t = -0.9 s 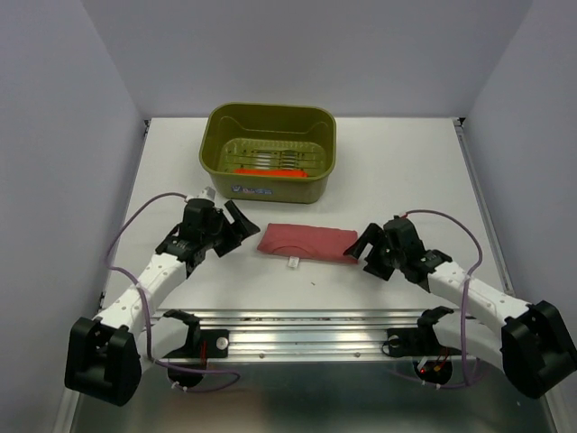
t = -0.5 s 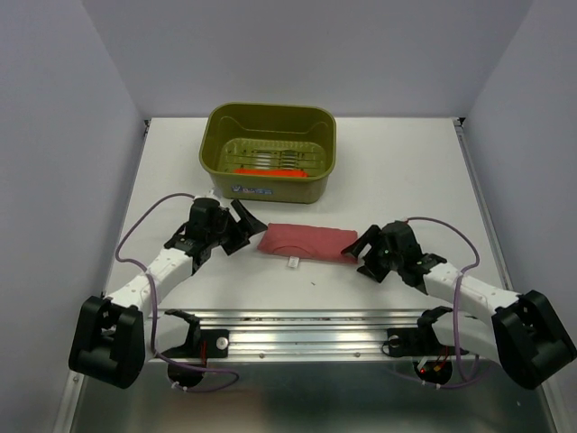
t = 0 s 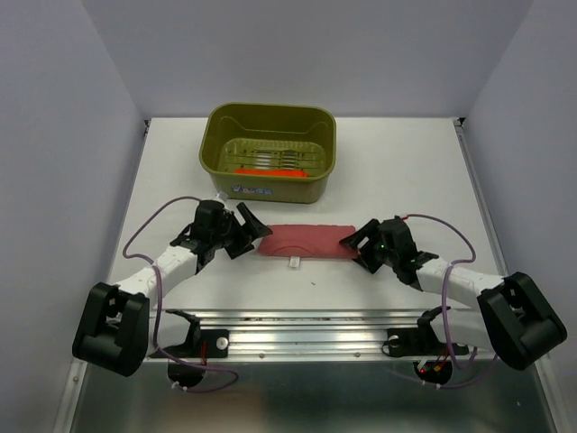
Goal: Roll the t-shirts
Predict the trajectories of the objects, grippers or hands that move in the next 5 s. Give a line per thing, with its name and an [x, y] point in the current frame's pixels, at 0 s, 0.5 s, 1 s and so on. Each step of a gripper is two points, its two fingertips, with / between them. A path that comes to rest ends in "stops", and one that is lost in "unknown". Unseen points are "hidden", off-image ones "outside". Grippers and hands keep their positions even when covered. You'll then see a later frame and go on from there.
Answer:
rolled pink t-shirt: [308, 241] [310, 241] [311, 242] [312, 242] [311, 239] [311, 236] [310, 235] [311, 229] [312, 219] [309, 171] [287, 130]
robot's left gripper: [254, 245]/[271, 231] [257, 253]/[273, 239] [269, 251]/[273, 248] [272, 247]/[272, 247] [272, 246]/[272, 246] [272, 245]/[272, 245] [272, 244]/[272, 244] [271, 232]/[271, 232] [269, 218]/[269, 218] [261, 168]/[261, 168] [240, 122]/[240, 122]
robot's right gripper: [342, 241]/[353, 256] [349, 250]/[351, 252] [349, 250]/[351, 252] [343, 239]/[355, 254] [348, 238]/[357, 249] [343, 228]/[354, 241] [348, 238]/[348, 238] [354, 238]/[354, 238] [356, 225]/[357, 226] [357, 179]/[358, 180] [327, 139]/[328, 139]

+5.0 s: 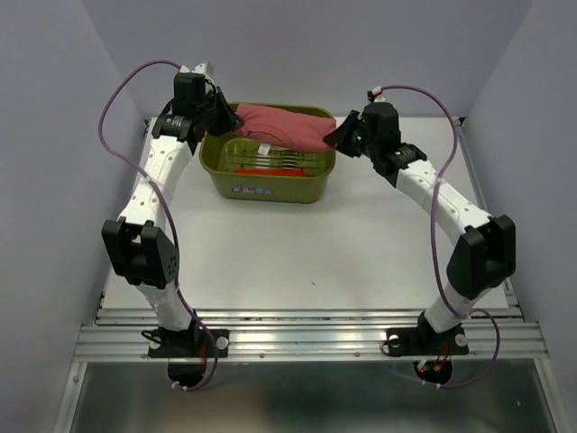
rolled pink t-shirt: [285, 127] [274, 138] [270, 147] [274, 158] [276, 157] [277, 157] [278, 158] stops
olive green plastic bin: [268, 152] [268, 152] [270, 153] [273, 153] [274, 153] [275, 153] [276, 154] stops
robot's left gripper: [240, 122]/[240, 122] [231, 126]/[231, 126] [235, 140]/[235, 140] [241, 158]/[241, 158] [243, 155]/[243, 155] [243, 157]/[245, 157] [240, 157]/[259, 154] [240, 156]/[261, 152] [234, 142]/[255, 137] [228, 124]/[250, 119] [222, 109]/[245, 105]
robot's right gripper: [327, 139]/[328, 139] [304, 137]/[305, 137] [304, 150]/[306, 151] [310, 158]/[312, 158] [313, 158]/[314, 158] [311, 160]/[317, 161] [297, 161]/[322, 163] [297, 149]/[322, 153] [299, 143]/[324, 146] [306, 131]/[333, 135] [334, 123]/[364, 129]

